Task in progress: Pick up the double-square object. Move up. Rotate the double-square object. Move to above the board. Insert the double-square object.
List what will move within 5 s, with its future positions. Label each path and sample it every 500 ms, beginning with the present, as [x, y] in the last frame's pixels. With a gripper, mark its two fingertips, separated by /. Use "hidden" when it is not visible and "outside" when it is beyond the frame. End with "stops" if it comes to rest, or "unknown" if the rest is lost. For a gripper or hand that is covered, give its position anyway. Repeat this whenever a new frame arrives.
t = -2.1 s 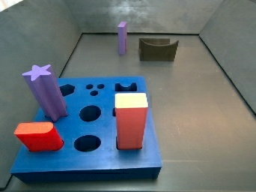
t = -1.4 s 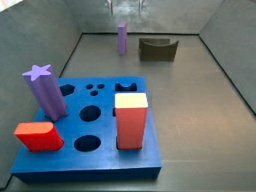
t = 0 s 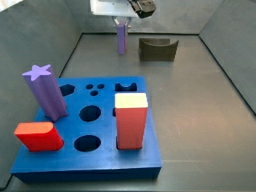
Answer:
purple double-square peg: [122, 38] [119, 36] [117, 33] [114, 31] [107, 18] [102, 5] [100, 0] [99, 0] stops
gripper: [128, 36]/[119, 36] [128, 36]/[118, 35] [128, 35]/[118, 35] [121, 28]/[110, 28] [114, 14]/[103, 14] outside outside outside outside outside outside

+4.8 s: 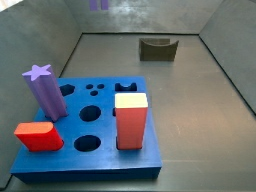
purple double-square peg: [98, 0] [97, 0] [98, 7] [99, 21] [101, 34] [102, 42] stops
gripper: outside outside [101, 6]/[102, 2] [102, 23]/[103, 19] [104, 37]/[104, 32] [105, 47]/[106, 36] [104, 34]/[105, 24] [104, 24]/[102, 16] [108, 24]/[98, 17] [112, 23]/[94, 18] [114, 22]/[91, 19]

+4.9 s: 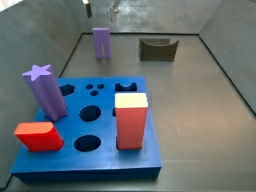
purple double-square peg: [102, 42] [102, 42] [102, 42] [102, 42] [104, 38] [108, 25] [111, 9] [113, 0] hidden hidden hidden
gripper: [114, 22]/[92, 19] [115, 20]/[90, 20] [115, 24]/[90, 24] [116, 37]/[91, 37] [110, 41]/[100, 41] [115, 25]/[104, 26] [119, 7]/[107, 8] outside outside outside outside

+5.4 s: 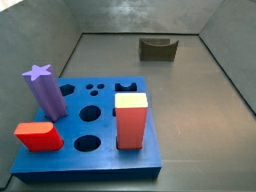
purple double-square peg: hidden hidden hidden hidden hidden hidden hidden [132, 6] [140, 28] [141, 58] [139, 81]
gripper: outside outside outside outside outside outside outside outside [155, 32]/[131, 32] [152, 60]/[129, 62] [153, 83]/[132, 84]

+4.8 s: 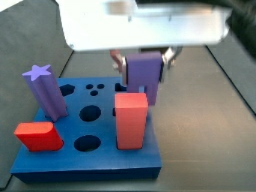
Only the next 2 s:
purple double-square peg: [142, 78] [134, 85] [124, 91] [125, 91] [128, 96]
gripper: [154, 80]/[133, 81] [145, 87]/[125, 88] [135, 92]/[115, 93] [135, 92]/[115, 93] [140, 95]/[120, 96]

